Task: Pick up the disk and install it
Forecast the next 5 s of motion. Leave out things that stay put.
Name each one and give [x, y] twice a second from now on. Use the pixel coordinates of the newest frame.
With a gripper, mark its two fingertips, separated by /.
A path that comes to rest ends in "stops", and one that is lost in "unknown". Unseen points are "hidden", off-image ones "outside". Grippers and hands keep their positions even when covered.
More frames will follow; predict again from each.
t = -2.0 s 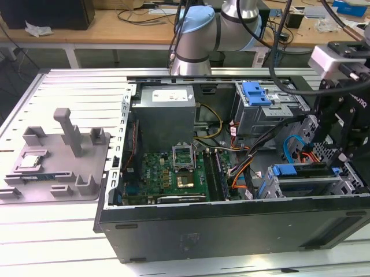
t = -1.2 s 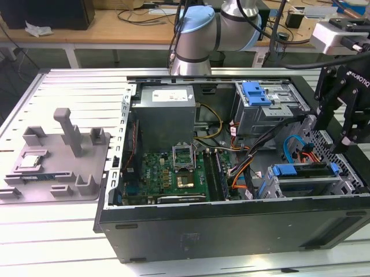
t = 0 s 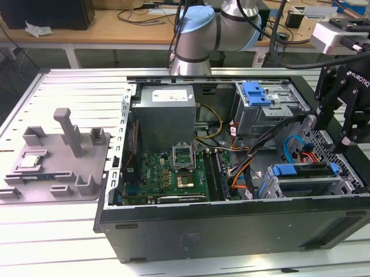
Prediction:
gripper: [321, 131]/[338, 151] [322, 134]/[334, 149] [317, 135]/[326, 147] [315, 137]/[323, 149] [311, 138]/[319, 150] [309, 139]/[317, 150] [310, 142]/[318, 154] [310, 142]/[317, 154] [309, 142]/[317, 154] [308, 140]/[315, 153] [309, 141]/[313, 150]

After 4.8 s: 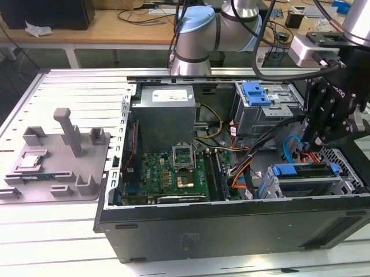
gripper: [309, 142]/[314, 150] [308, 141]/[313, 149] [309, 143]/[311, 146] [309, 144]/[311, 146] [309, 143]/[310, 146] [309, 142]/[310, 144] [311, 143]/[312, 146] [312, 145]/[314, 148] [315, 149]/[317, 152] [317, 152]/[319, 155] [318, 153]/[320, 156]

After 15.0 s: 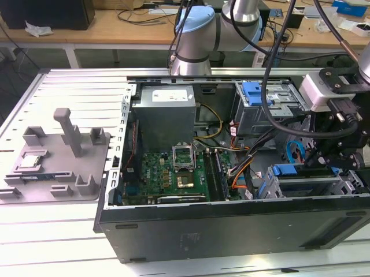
gripper: [314, 161]/[316, 164] [314, 161]/[315, 164] [313, 162]/[315, 165] [313, 162]/[315, 165] [313, 162]/[315, 165] [313, 162]/[314, 165] [314, 157]/[317, 164] [318, 152]/[322, 159] [320, 148]/[324, 155] [310, 143]/[310, 144] [298, 136]/[298, 137]

